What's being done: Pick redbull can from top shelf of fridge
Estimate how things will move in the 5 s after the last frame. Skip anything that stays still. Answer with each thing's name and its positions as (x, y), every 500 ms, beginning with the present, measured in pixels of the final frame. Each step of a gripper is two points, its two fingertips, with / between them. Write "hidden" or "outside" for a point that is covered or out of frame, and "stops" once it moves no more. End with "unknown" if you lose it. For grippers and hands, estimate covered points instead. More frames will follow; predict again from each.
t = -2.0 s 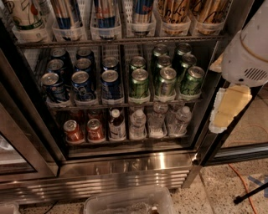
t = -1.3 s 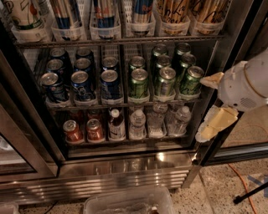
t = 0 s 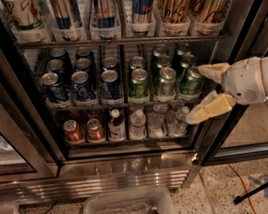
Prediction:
robot gripper: (188, 121)/(198, 69) (181, 105)/(196, 55) (178, 94)/(195, 47) (170, 89)/(190, 45) (145, 88)/(178, 48) (114, 86)/(160, 46) (102, 84)/(156, 42) (95, 82)/(153, 39) (98, 77)/(156, 34) (102, 71)/(159, 28) (100, 67)/(157, 23)

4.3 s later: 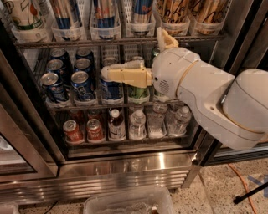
robot gripper: (102, 72)/(160, 29) (100, 68)/(158, 25) (99, 64)/(156, 20) (91, 58)/(151, 17) (89, 56)/(150, 16) (93, 48)/(141, 18) (95, 46)/(138, 19) (98, 42)/(134, 20) (98, 41)/(131, 19) (97, 38)/(129, 19) (94, 29)/(123, 12)

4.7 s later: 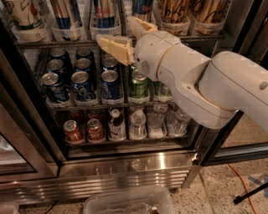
blue and silver Red Bull can: (105, 17) (105, 17) (105, 17) (105, 16) (104, 16) (103, 16) (103, 15) (103, 13) (104, 10) (104, 8) (105, 9)
robot gripper: (97, 37)/(129, 18) (92, 25)/(120, 9) (89, 21)/(115, 5) (87, 20)/(113, 4) (86, 19)/(111, 3) (87, 18)/(110, 3) (88, 16)/(110, 3) (90, 14)/(110, 2) (90, 11)/(112, 1) (91, 10)/(113, 0) (92, 11)/(115, 0)

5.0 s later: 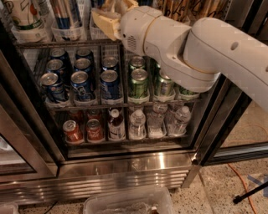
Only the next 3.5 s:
blue and silver Red Bull can: (105, 9) (106, 9) (106, 9) (106, 9) (103, 9) (97, 11) (97, 28) (101, 49)
robot gripper: (92, 11)/(115, 0) (93, 12)/(116, 1) (93, 12)/(117, 1) (92, 13)/(117, 2) (87, 14)/(115, 2) (80, 21)/(111, 4) (79, 43)/(110, 22) (84, 65)/(114, 43)

